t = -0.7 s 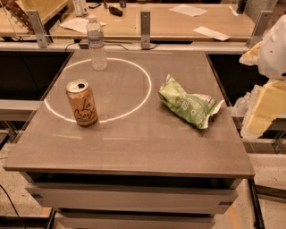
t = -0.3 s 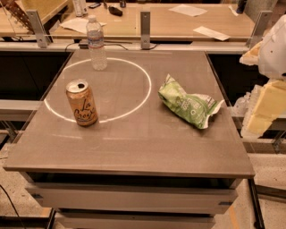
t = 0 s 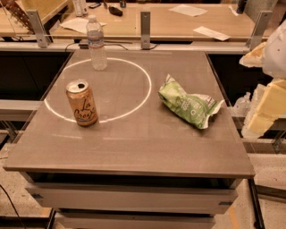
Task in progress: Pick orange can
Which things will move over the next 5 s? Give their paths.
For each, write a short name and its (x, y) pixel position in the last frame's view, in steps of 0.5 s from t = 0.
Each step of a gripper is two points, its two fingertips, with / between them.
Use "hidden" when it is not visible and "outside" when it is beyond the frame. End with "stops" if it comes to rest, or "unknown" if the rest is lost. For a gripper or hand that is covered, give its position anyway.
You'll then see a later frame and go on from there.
robot gripper: (240, 62)/(247, 136) (250, 74)/(256, 139) (248, 78)/(256, 139) (234, 75)/(248, 138) (220, 75)/(229, 137) (206, 76)/(204, 136) (191, 76)/(180, 136) (178, 77)/(167, 133) (164, 77)/(154, 131) (152, 79)/(141, 129) (140, 80)/(130, 129)

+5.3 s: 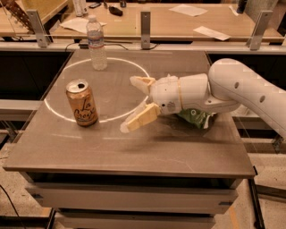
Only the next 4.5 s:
orange LaCroix can: (82, 103) (82, 103) (82, 103) (82, 103) (82, 103) (82, 103) (80, 105) (91, 87) (103, 68) (108, 61)
green chip bag: (189, 103) (187, 103) (185, 103) (183, 103) (180, 101) (175, 99) (173, 97) (175, 97) (178, 98) (178, 98)
robot gripper: (131, 80)/(122, 129) (120, 79)/(112, 128) (109, 79)/(102, 126) (98, 79)/(93, 126) (84, 79)/(88, 127) (78, 90)/(78, 127) (76, 95)/(73, 122) (85, 79)/(82, 102) (95, 62)/(90, 82) (100, 55)/(95, 74)

